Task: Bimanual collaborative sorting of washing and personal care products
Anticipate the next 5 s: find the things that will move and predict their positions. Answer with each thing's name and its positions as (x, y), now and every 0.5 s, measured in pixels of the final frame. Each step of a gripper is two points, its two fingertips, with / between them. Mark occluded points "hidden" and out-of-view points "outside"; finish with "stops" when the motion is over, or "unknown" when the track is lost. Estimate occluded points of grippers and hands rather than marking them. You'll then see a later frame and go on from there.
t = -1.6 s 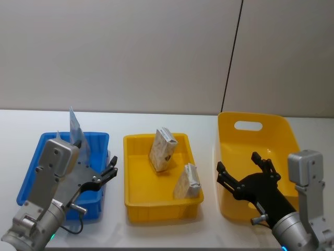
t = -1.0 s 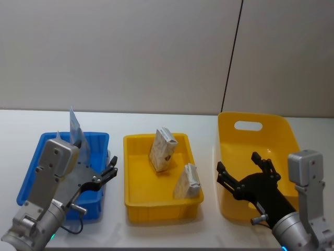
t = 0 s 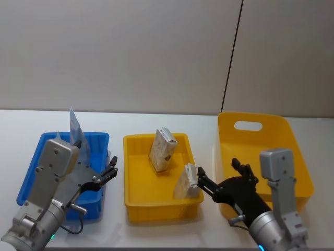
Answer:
beige tissue pack: (187, 183) (187, 183) (187, 183) (187, 183) (186, 183) (183, 183) (184, 178) (190, 161) (203, 141) (237, 132) (256, 153)
robot's right gripper: (199, 169)/(232, 160) (190, 178)/(223, 172) (184, 181)/(215, 177) (176, 180)/(206, 177) (172, 178)/(198, 175) (178, 177)/(189, 176) (178, 172)/(189, 171) (179, 155)/(190, 153) (198, 129)/(209, 127) (236, 118)/(248, 117) (259, 130)/(263, 130)

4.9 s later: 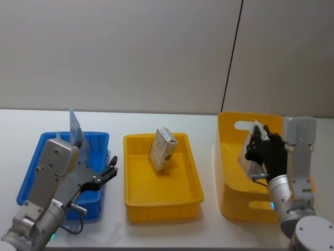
beige tissue pack: (255, 149) (258, 168) (260, 187) (262, 199) stops
blue and white detergent pouch: (65, 168) (65, 168) (65, 168) (65, 168) (65, 168) (65, 168) (65, 168) (65, 168) (66, 168) (65, 165) (65, 162)
robot's left gripper: (81, 142)/(114, 159) (81, 142)/(114, 159) (81, 142)/(114, 159) (81, 142)/(114, 159) (68, 141)/(103, 156) (46, 144)/(82, 155) (39, 151)/(75, 160) (41, 151)/(75, 159) (50, 150)/(80, 157) (59, 152)/(74, 156) (62, 153)/(70, 155)
robot's right gripper: (257, 127)/(263, 127) (256, 134)/(268, 133) (254, 132)/(282, 130) (246, 128)/(281, 125) (243, 127)/(278, 123) stops

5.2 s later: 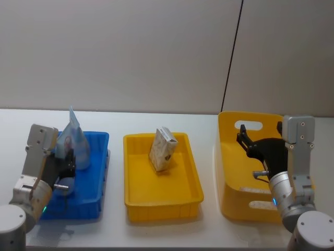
blue and white detergent pouch: (65, 161) (70, 146) (75, 132) (95, 126) (119, 124) (130, 122) (134, 121) stops
robot's left gripper: (62, 149)/(70, 151) (63, 125)/(71, 128) (69, 115)/(78, 118) (95, 115)/(103, 119) (122, 112)/(130, 116) (131, 110)/(140, 115) (134, 110)/(143, 114) stops
robot's right gripper: (242, 126)/(277, 123) (242, 126)/(277, 123) (242, 126)/(277, 123) (242, 126)/(277, 123) (242, 126)/(277, 123) (238, 127)/(272, 122) (219, 131)/(253, 122) (195, 138)/(225, 123) (168, 150)/(194, 130) (146, 159)/(169, 135) (135, 157)/(157, 134)

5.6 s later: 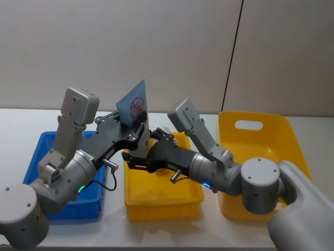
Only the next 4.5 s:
blue and white detergent pouch: (135, 120) (136, 121) (135, 120) (140, 118) (157, 110) (185, 107) (212, 104) (241, 105) (265, 120) (261, 143)
robot's left gripper: (135, 110)/(144, 114) (135, 110)/(144, 114) (131, 106)/(149, 116) (124, 103)/(156, 120) stops
robot's right gripper: (122, 155)/(143, 131) (120, 148)/(134, 133) (118, 148)/(132, 132) (123, 144)/(137, 130) (140, 134)/(156, 122) (165, 121)/(182, 114) (192, 116)/(211, 112) (223, 122)/(242, 120) (250, 137)/(269, 137) (252, 144)/(283, 144)

